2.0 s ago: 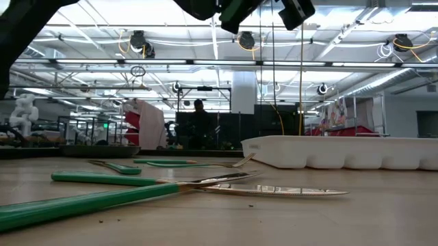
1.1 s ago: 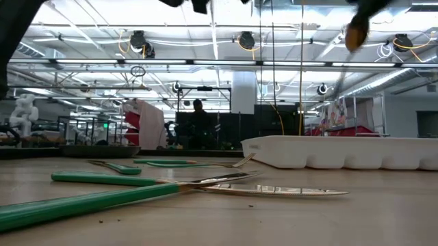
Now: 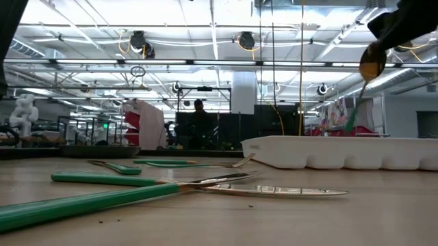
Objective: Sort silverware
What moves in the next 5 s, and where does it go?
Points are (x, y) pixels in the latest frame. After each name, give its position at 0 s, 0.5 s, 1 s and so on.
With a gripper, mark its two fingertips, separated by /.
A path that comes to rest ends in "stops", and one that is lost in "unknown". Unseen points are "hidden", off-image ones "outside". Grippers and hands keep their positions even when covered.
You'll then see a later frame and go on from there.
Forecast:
gold spoon with green handle: (363, 87) (382, 107) (385, 95) (385, 115) (385, 128) (384, 135) (382, 135) hidden hidden hidden hidden
robot's right gripper: (374, 52)/(374, 52) (397, 79)/(397, 79) (399, 75)/(399, 75) (404, 98)/(404, 98) (405, 130)/(405, 130) (397, 125)/(397, 125) (395, 125)/(396, 123) (385, 120)/(386, 119) outside outside outside

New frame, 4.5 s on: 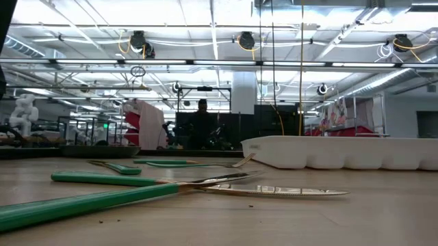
gold spoon with green handle: hidden hidden hidden hidden (400, 56) (401, 74) (404, 102) (404, 119) (388, 129) (376, 137) hidden
gold fork with green handle: (201, 163) (201, 163) (201, 163) (201, 163) (201, 163) (201, 163) (201, 163) (201, 163) (201, 163) (201, 163) (177, 162)
robot's right gripper: outside outside outside outside outside (376, 69)/(376, 69) (404, 105)/(404, 105) (401, 123)/(401, 123) (401, 135)/(401, 135) (406, 147)/(406, 147) (366, 148)/(380, 142)

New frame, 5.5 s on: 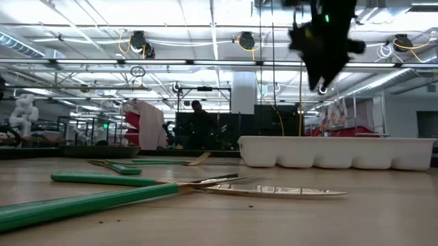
gold fork with green handle: (160, 161) (160, 161) (160, 161) (165, 155) (190, 124) (214, 94) (231, 79) (241, 95) (260, 113) (276, 125) hidden
robot's left gripper: outside (164, 75)/(165, 62) (161, 125)/(170, 117) (156, 168)/(167, 167) (158, 178)/(159, 178) (216, 94)/(216, 94) (232, 72)/(232, 72) (249, 94)/(249, 94) (264, 107)/(264, 107) (277, 123)/(277, 123) (275, 130)/(275, 130)
robot's right gripper: (312, 92)/(324, 90) outside outside outside outside outside outside outside outside stops

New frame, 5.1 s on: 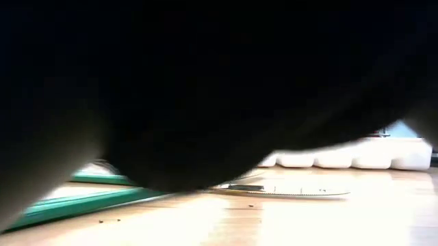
gold knife with green handle: (123, 197) (123, 197) (123, 197) (123, 197) (123, 197) (123, 197) (123, 197) (124, 197) (126, 190) (127, 184) (162, 177)
gold knife with green handle: (198, 185) (198, 185) (198, 185) (198, 185) (198, 185) (198, 185) (198, 185) (198, 185) (187, 184) (182, 181) (120, 160)
robot's left gripper: (274, 131)/(274, 131) (271, 126)/(273, 125) (216, 2)/outside outside outside outside outside outside outside outside outside
robot's right gripper: outside outside outside outside (243, 20)/(235, 29) (230, 61)/(203, 71) (244, 158)/(206, 151) (246, 202)/(212, 190) (235, 210)/(233, 209) (228, 174)/(227, 174) (210, 103)/(209, 103)

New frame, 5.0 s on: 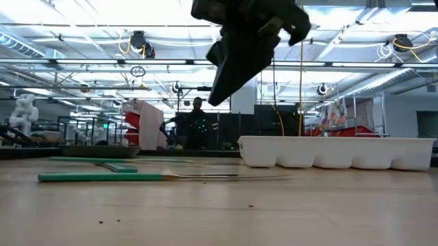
gold knife with green handle: (120, 160) (123, 160) (125, 161) (125, 161) (125, 161) (125, 161) (142, 138) (163, 110) (222, 78) (255, 103) (262, 124)
gold knife with green handle: (114, 167) (114, 167) (114, 167) (114, 167) (114, 167) (114, 167) (101, 167) (85, 167) stops
robot's left gripper: outside outside (149, 99)/(153, 96) (127, 145)/(129, 145) (118, 159)/(116, 160) (109, 175)/(109, 175) (119, 152)/(118, 152) (158, 120)/(158, 119) (238, 56)/(240, 54) (250, 102)/(251, 101) (260, 119)/(262, 118)
robot's right gripper: (210, 103)/(209, 103) (232, 17)/(228, 27) outside outside outside outside outside outside outside outside outside

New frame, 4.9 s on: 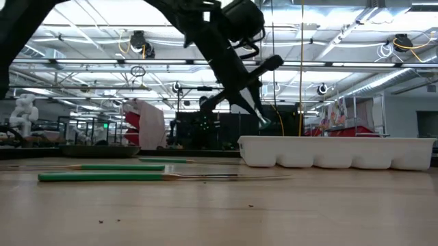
gold knife with green handle: (264, 122) (256, 129) (252, 134) (250, 137) hidden hidden hidden hidden hidden hidden hidden
gold knife with green handle: (189, 162) (189, 162) (189, 162) (189, 162) (189, 162) (189, 162) (189, 162) (189, 162) (189, 162) (188, 162) (180, 162)
robot's left gripper: (261, 117)/(263, 116) (251, 124)/(253, 123) (258, 140)/(260, 139) (256, 147)/(258, 147) (254, 149)/(268, 144) (266, 113)/(280, 106) (197, 71)/(198, 69) (172, 128)/(170, 128) (181, 152)/(178, 154) (185, 184)/(184, 185) (181, 178)/(181, 178)

